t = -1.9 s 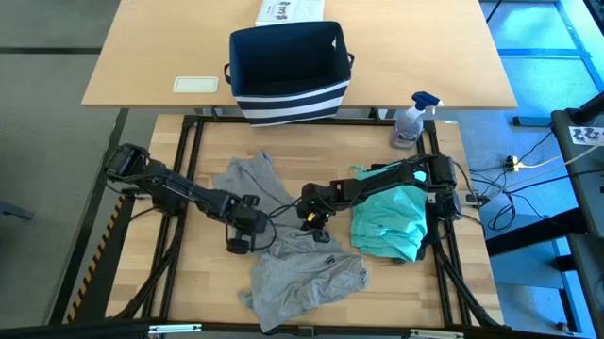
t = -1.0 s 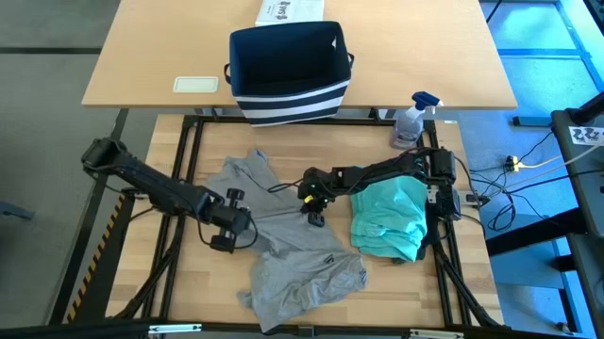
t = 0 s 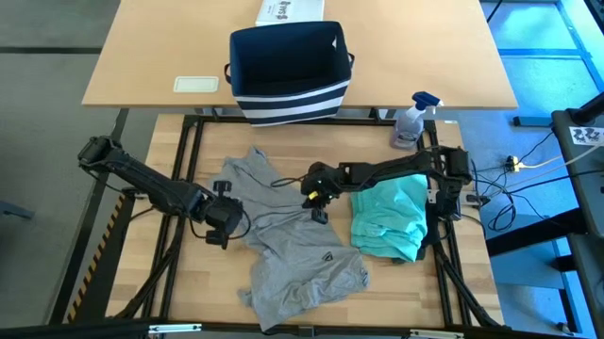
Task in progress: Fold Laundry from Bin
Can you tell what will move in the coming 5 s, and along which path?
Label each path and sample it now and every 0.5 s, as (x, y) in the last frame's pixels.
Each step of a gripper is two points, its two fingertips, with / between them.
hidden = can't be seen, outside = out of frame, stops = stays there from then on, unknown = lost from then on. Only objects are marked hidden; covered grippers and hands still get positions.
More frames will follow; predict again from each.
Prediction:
robot's left gripper: (234, 213)/(233, 219) (244, 197)/(244, 201) (238, 185)/(239, 187) (228, 170)/(229, 172) (236, 157)/(237, 159) (257, 223)/(257, 223) (251, 282)/(251, 283) (251, 296)/(250, 297) (258, 288)/(252, 298) stops
robot's right gripper: (303, 208)/(303, 208) (300, 252)/(299, 250) (312, 276)/(312, 276) (323, 288)/(323, 288) (314, 276)/(314, 276) (313, 264)/(313, 264) (317, 267)/(316, 267) (313, 257)/(313, 256) (310, 249)/(310, 249) (310, 248)/(310, 247) (331, 277)/(330, 273)

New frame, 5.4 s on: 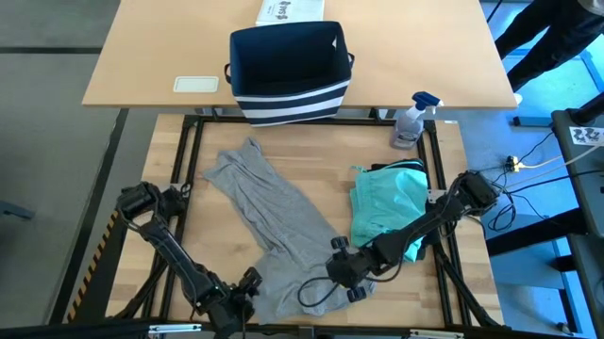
gray t-shirt: (288, 238) (288, 238) (288, 237) (289, 235) (290, 232) (291, 228) stops
robot's left gripper: (258, 295)/(250, 304) (263, 284)/(257, 292) (271, 290)/(271, 290) (284, 281)/(284, 281) (302, 253)/(302, 253) (314, 238)/(310, 242) (304, 232)/(297, 241) (280, 257)/(275, 265) (270, 261)/(268, 268) (279, 265)/(277, 271) (280, 269)/(277, 275)
robot's right gripper: (334, 279)/(331, 270) (331, 276)/(328, 265) (329, 271)/(326, 260) (332, 257)/(331, 246) (342, 258)/(341, 246) (345, 254)/(344, 243) (341, 251)/(341, 239) (321, 259)/(319, 248) (320, 260)/(318, 249) (319, 258)/(316, 246) (317, 255)/(316, 243)

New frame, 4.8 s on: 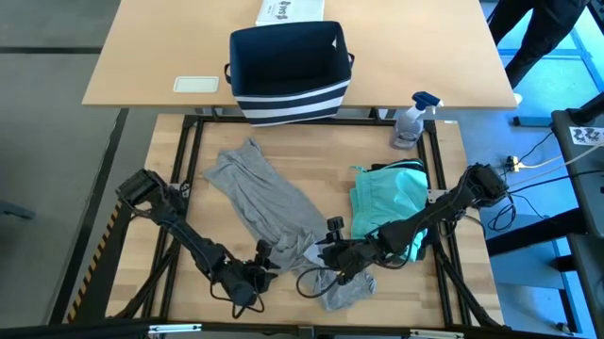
robot's left gripper: (280, 269)/(278, 276) (281, 264)/(279, 270) (285, 254)/(285, 255) (290, 235)/(290, 235) (292, 217)/(292, 218) (280, 235)/(280, 236) (272, 231)/(272, 232) (272, 227)/(273, 228) (266, 224)/(266, 225) (268, 219)/(268, 221) (276, 204)/(277, 215)
robot's right gripper: (318, 255)/(316, 243) (317, 255)/(316, 243) (318, 254)/(316, 243) (319, 254)/(318, 243) (314, 259)/(311, 248) (327, 250)/(325, 243) (312, 255)/(312, 255) (310, 251)/(309, 251) (327, 255)/(327, 255) (331, 257)/(331, 257) (331, 257)/(331, 257)

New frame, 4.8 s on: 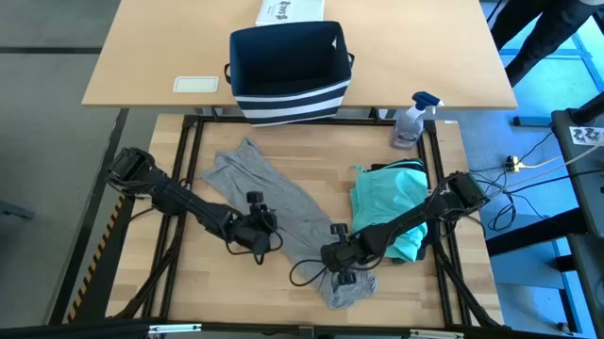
gray t-shirt: (288, 224) (288, 224) (288, 224) (288, 224) (288, 224) (288, 224) (287, 225) (277, 227) (267, 229) stops
robot's left gripper: (276, 214)/(276, 222) (289, 230)/(288, 242) (307, 269)/(303, 281) (316, 270)/(308, 285) (315, 262)/(306, 278) (319, 267)/(312, 280) (313, 275)/(313, 275) (276, 278)/(276, 278) (274, 274)/(274, 274) stops
robot's right gripper: (331, 257)/(331, 257) (330, 256)/(330, 256) (326, 248)/(326, 248) (324, 242)/(324, 241) (324, 237)/(324, 236) (324, 236)/(324, 236) (325, 236)/(325, 236) (327, 254)/(324, 246) (332, 272)/(323, 261) (326, 280)/(316, 271) (316, 285)/(310, 281)

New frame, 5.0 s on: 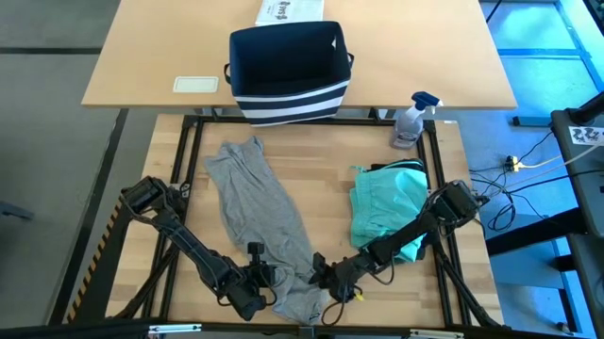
gray t-shirt: (267, 229) (266, 233) (265, 240) (262, 239) (256, 222) (253, 217) (246, 209) stops
robot's left gripper: (276, 270)/(276, 271) (273, 280)/(273, 280) (274, 303)/(274, 303) (267, 291)/(267, 291) (239, 233)/(239, 233) (230, 217)/(230, 217) (220, 203)/(221, 203) (221, 203)/(226, 207) (218, 197)/(225, 205) (202, 190)/(212, 196) (200, 190)/(210, 197)
robot's right gripper: (316, 285)/(310, 281) (311, 279)/(310, 279) (318, 291)/(318, 291) (305, 260)/(305, 260) (281, 189)/(281, 189) (252, 181)/(252, 181) (260, 173)/(260, 171) (256, 172)/(256, 162) (256, 171)/(257, 160) (267, 167)/(268, 156) (284, 172)/(284, 161)

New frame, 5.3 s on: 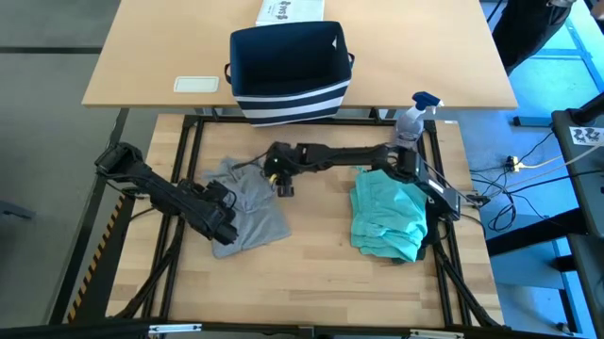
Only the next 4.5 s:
robot's left gripper: (204, 190)/(214, 198) (204, 184)/(216, 194) (218, 185)/(231, 196) (208, 191)/(221, 202) (239, 205)/(243, 219) (248, 206)/(247, 220) (250, 207)/(249, 217) (247, 203)/(246, 211) (246, 186)/(246, 186) (219, 164)/(219, 164)
robot's right gripper: (275, 180)/(274, 170) (274, 181)/(273, 173) (277, 187)/(276, 179) (274, 191)/(273, 183) (284, 191)/(284, 182) (305, 195)/(305, 186) (308, 195)/(309, 186) stops

